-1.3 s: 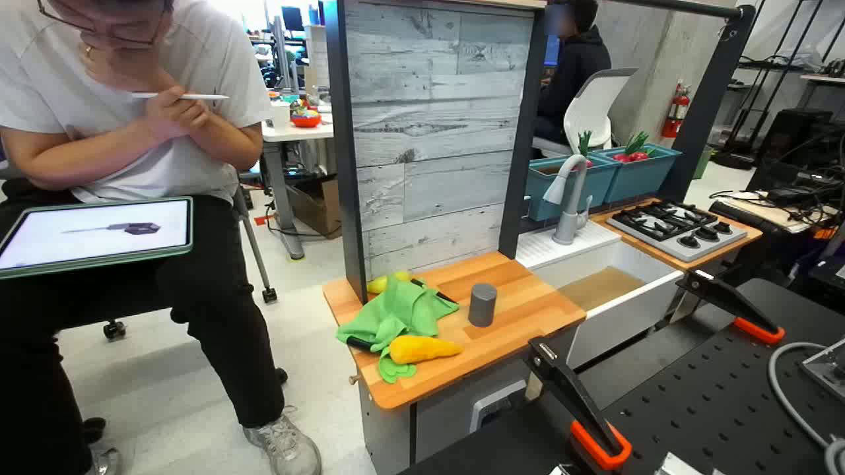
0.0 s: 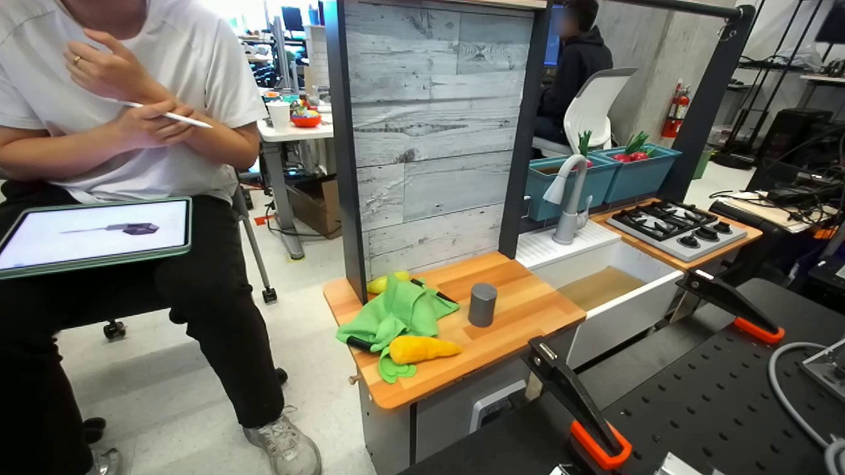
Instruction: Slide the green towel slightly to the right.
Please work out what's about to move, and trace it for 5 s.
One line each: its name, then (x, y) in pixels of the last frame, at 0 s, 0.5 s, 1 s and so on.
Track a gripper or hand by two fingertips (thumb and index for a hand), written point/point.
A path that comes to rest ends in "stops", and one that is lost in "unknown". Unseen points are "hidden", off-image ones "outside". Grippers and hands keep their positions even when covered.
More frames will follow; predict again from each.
white stylus: (166, 115) (119, 154) (121, 158) (72, 150) (63, 156) hidden hidden (4, 175) hidden hidden hidden
human hand on the left: (172, 104)/(193, 112) (105, 143)/(131, 152) (100, 147)/(126, 157) (52, 142)/(65, 151) (39, 147)/(61, 158) outside outside (5, 165)/(12, 187) outside outside outside
human hand on the right: (86, 30)/(69, 49) (82, 30)/(71, 46) (77, 50)/(61, 51) (81, 37)/(74, 44) (90, 32)/(85, 46) (120, 49)/(102, 59) (105, 61)/(89, 72) (85, 72)/(69, 80) (76, 77)/(59, 80) (77, 74)/(60, 75) (79, 69)/(62, 69)
gripper: (839, 45)/(830, 44) (707, 117)/(689, 123) (609, 174)/(595, 186) (532, 227)/(518, 246) (487, 263)/(475, 289) (448, 286)/(435, 316) (442, 290)/(430, 321) (444, 289)/(430, 321) (435, 280)/(415, 310) (429, 294)/(405, 324) (436, 305)/(409, 335)

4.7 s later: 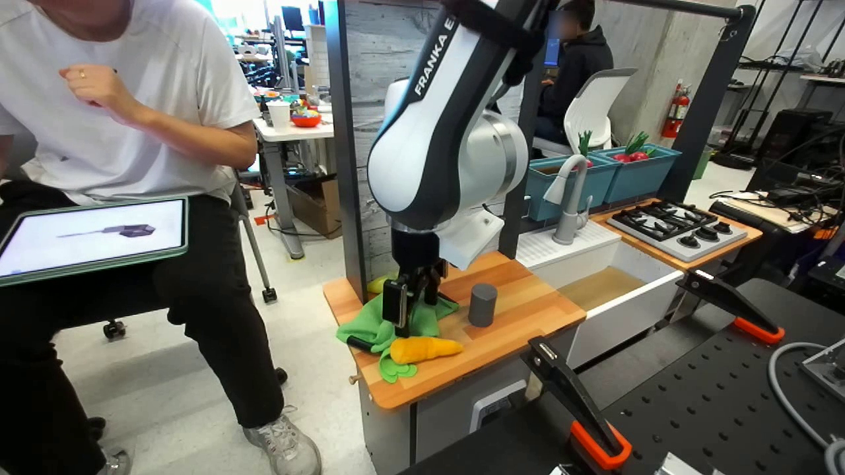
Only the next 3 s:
green towel: (397, 315) (401, 309) (407, 301) (423, 288) (454, 283) (472, 278) (479, 273)
yellow toy banana: (389, 284) (389, 282) (389, 282) (390, 282) (404, 280) (421, 275) (428, 272)
gray cylinder: (482, 305) (482, 305) (482, 305) (483, 305) (498, 305) (507, 306) (507, 306)
gripper: (430, 303)/(405, 334) (441, 308)/(415, 336) (446, 303)/(418, 329) (467, 294)/(437, 316) (494, 293)/(461, 313) (512, 283)/(477, 298) (523, 275)/(488, 289)

